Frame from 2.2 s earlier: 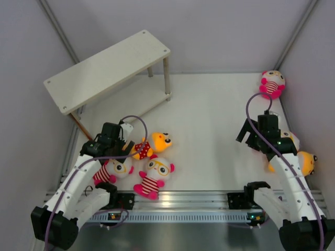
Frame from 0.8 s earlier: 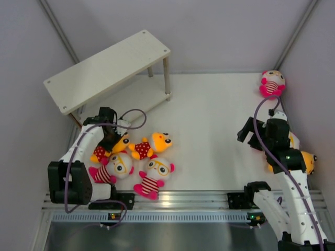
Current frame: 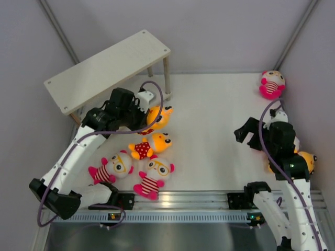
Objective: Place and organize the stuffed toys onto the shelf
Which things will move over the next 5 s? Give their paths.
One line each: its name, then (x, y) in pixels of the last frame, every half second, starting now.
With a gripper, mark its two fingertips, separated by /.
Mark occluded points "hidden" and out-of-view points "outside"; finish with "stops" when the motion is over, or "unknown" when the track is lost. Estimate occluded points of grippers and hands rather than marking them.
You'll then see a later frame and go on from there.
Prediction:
orange polka-dot plush frog: (153, 119) (149, 95) (151, 91) (155, 87) (164, 87) (146, 97) (143, 92) (136, 67) (108, 38) (80, 64) (66, 75)
robot's left gripper: (146, 125)/(146, 125) (146, 105)/(146, 105) (145, 103)/(145, 103) (137, 99)/(149, 110) (132, 114)/(136, 133) (132, 116)/(134, 134) (132, 121)/(132, 121) (123, 79)/(123, 79) (97, 53)/(97, 53) (76, 79)/(76, 79) (63, 86)/(79, 98)
robot's right gripper: (236, 131)/(254, 137) (178, 125)/(192, 113) (138, 116)/(152, 103) (158, 98)/(158, 98) (159, 103)/(159, 103) (143, 112)/(143, 112) (137, 113)/(137, 113) (157, 99)/(163, 97) (186, 94)/(195, 90) (188, 101)/(199, 96) (189, 101)/(201, 98)

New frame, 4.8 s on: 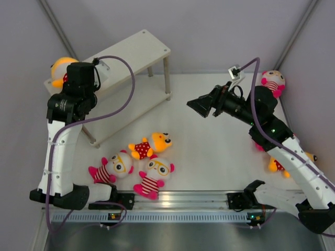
orange polka-dot plush frog: (152, 145) (152, 145) (149, 145) (147, 136) (150, 120) (153, 136) (147, 124) (144, 97) (122, 59) (100, 56) (98, 55)
robot's left gripper: (69, 91)/(69, 91) (67, 85)/(89, 101) (97, 103)/(114, 122) (112, 140)/(122, 158) (118, 142)/(120, 164) (124, 137)/(124, 158) (126, 146)/(126, 147) (122, 104)/(122, 105) (93, 44)/(93, 44) (93, 62)/(93, 62) (98, 71)/(98, 71)
robot's right gripper: (188, 102)/(199, 97) (191, 110)/(205, 108) (164, 137)/(177, 135) (156, 141)/(156, 141) (168, 115)/(168, 115) (171, 131)/(171, 131) (161, 133)/(162, 132) (173, 119)/(183, 110) (184, 114)/(196, 106) (186, 115)/(198, 108) (229, 104)/(247, 109)

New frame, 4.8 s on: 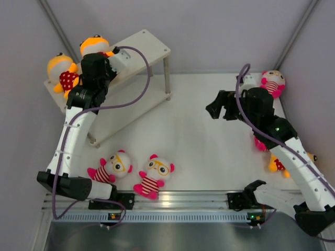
orange polka-dot plush frog: (293, 163) (293, 163) (293, 163) (292, 158) (293, 147) (283, 103) (206, 95) (176, 92) (170, 91) (163, 61) (154, 35)
pink striped plush panda: (277, 142) (277, 142) (277, 142) (276, 137) (274, 130) stops
robot's left gripper: (98, 71)/(98, 71) (93, 65)/(109, 77) (90, 66)/(111, 80) (92, 67)/(112, 82) (94, 70)/(114, 85) (125, 90)/(136, 112) (141, 92)/(148, 116) (166, 97)/(169, 121) (168, 103)/(168, 105) (168, 63)/(168, 63) (158, 32)/(158, 32)
robot's right gripper: (207, 107)/(224, 106) (265, 119)/(281, 135) (290, 165)/(291, 185) (288, 161)/(288, 163) (293, 150)/(293, 150) (293, 105)/(293, 105) (207, 92)/(208, 92) (178, 91)/(179, 91) (175, 91)/(176, 91) (199, 79)/(210, 83) (218, 85)/(229, 90)

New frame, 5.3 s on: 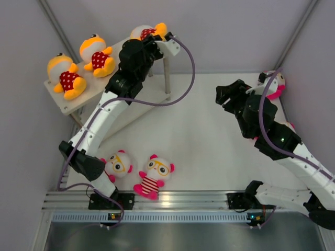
orange polka-dot plush frog: (148, 36) (132, 40) stops
pink striped plush panda: (272, 85) (272, 85) (272, 85) (272, 85) (272, 84) (251, 80) (200, 81) (152, 99) (140, 85) (140, 89) (141, 88)
robot's left gripper: (150, 36)/(150, 36) (146, 52)/(146, 52) (131, 43)/(147, 61) (133, 80)/(148, 99) (139, 108)/(151, 126) (135, 118)/(145, 135) (126, 121)/(138, 139) (121, 123)/(134, 141) (121, 124)/(134, 142) (122, 125)/(134, 142) (119, 125)/(132, 142)
robot's right gripper: (219, 87)/(230, 92) (220, 89)/(233, 94) (237, 90)/(254, 100) (273, 88)/(284, 97) (270, 89)/(278, 98) (270, 96)/(271, 96) (206, 91)/(206, 91) (160, 105)/(161, 105) (149, 91)/(150, 90) (149, 97)/(160, 95) (140, 126)/(152, 120)

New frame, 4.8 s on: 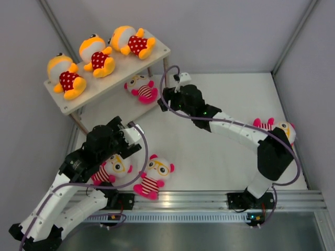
pink striped plush panda: (111, 169) (111, 169) (109, 168) (131, 152) (167, 129) (171, 133) (165, 135) (160, 130) (138, 122) (115, 118) (104, 119)
pink striped plush panda: (154, 176) (154, 176) (154, 176) (159, 176) (165, 173) (164, 170) stops
robot's left gripper: (120, 125)/(133, 142) (114, 122)/(129, 139) (115, 123)/(130, 140) (120, 126)/(133, 144) (134, 128)/(136, 149) (146, 135)/(142, 154) (147, 140)/(145, 150) (144, 141)/(144, 141) (131, 129)/(131, 129) (118, 127)/(118, 128) (107, 130)/(107, 130)
robot's right gripper: (157, 102)/(169, 99) (128, 164)/(137, 158) (118, 162)/(126, 158) (138, 157)/(139, 157) (182, 116)/(182, 116) (180, 123)/(180, 123) (173, 125)/(173, 124) (171, 117)/(178, 110) (179, 121)/(189, 116) (181, 123)/(191, 118) (182, 124)/(192, 119)

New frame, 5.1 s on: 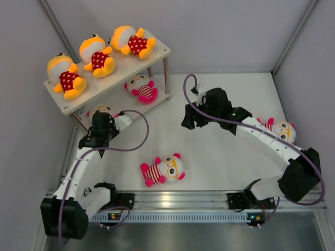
pink striped plush panda: (103, 119) (97, 120) (94, 119) stops
pink striped plush panda: (164, 170) (164, 170) (164, 170) (164, 170) (164, 170) (164, 170) (164, 170) (160, 161) (158, 147) (156, 148) (152, 149)
robot's left gripper: (106, 131)/(106, 131) (99, 133)/(99, 133) (96, 130)/(96, 130) (93, 128)/(93, 128) (93, 129)/(96, 132) (93, 126)/(104, 135) (112, 133)/(119, 146) (131, 151)/(129, 165) (132, 151)/(129, 165) (133, 152)/(130, 167) (133, 153)/(130, 166)
robot's right gripper: (182, 124)/(192, 119) (183, 124)/(193, 120) (183, 125)/(193, 121) (183, 126)/(193, 121) (183, 126)/(193, 121) (181, 151)/(194, 145) (170, 166)/(181, 161) (169, 148)/(169, 148) (165, 138)/(165, 138) (164, 143)/(164, 143) (156, 141)/(157, 140)

